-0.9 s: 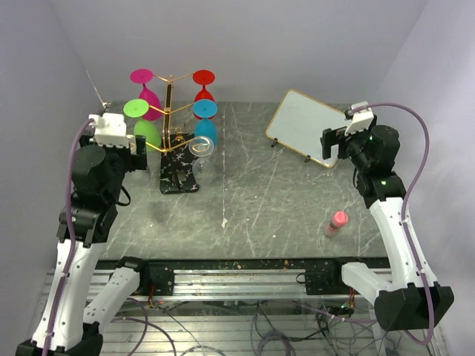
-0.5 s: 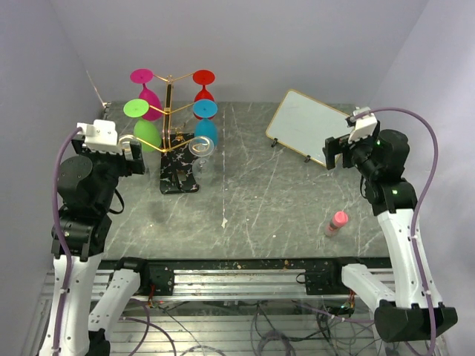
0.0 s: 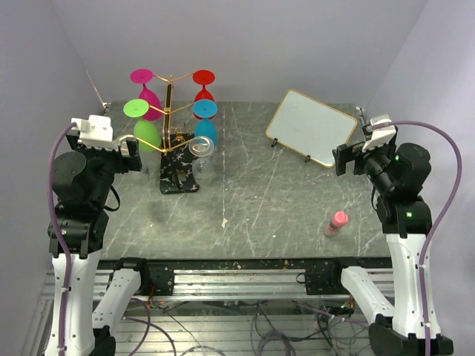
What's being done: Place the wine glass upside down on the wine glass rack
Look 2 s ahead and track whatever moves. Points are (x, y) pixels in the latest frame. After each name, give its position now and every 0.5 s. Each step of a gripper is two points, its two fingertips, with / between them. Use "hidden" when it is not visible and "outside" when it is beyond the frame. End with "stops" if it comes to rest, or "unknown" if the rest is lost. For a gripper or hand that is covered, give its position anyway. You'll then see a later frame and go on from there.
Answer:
robot's left gripper: (102, 134)/(137, 139) (91, 143)/(128, 147) (93, 146)/(129, 149) stops
robot's right gripper: (334, 149)/(366, 138) (340, 153)/(373, 143) stops

